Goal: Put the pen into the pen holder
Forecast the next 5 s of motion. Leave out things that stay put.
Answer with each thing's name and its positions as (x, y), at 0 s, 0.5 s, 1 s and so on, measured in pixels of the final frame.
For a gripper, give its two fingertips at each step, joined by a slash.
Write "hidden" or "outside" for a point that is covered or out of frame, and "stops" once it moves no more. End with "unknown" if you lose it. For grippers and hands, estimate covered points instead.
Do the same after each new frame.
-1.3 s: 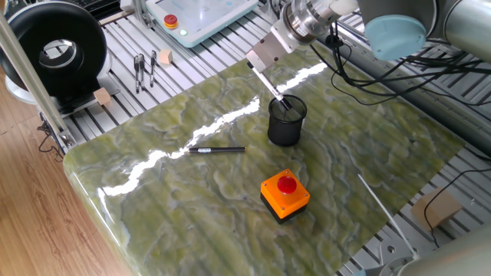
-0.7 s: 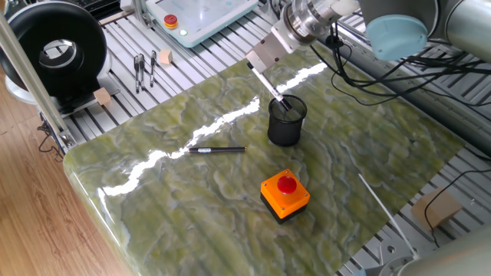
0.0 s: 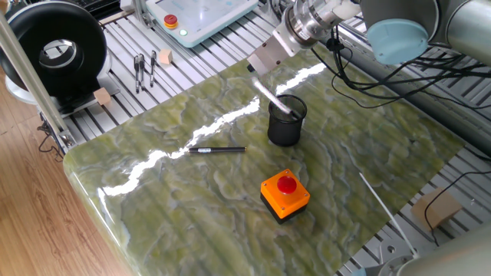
white marker pen with black cap: (275, 100) (282, 111) stops
gripper: (247, 64)/(252, 60) (247, 66)/(252, 62) (254, 67)/(259, 63) (258, 81)/(265, 76) (265, 76)/(268, 75) (264, 68)/(266, 67) (262, 67)/(264, 66) (261, 68)/(263, 67) (258, 68)/(261, 67) (264, 64)/(266, 63) (269, 67)/(271, 65)

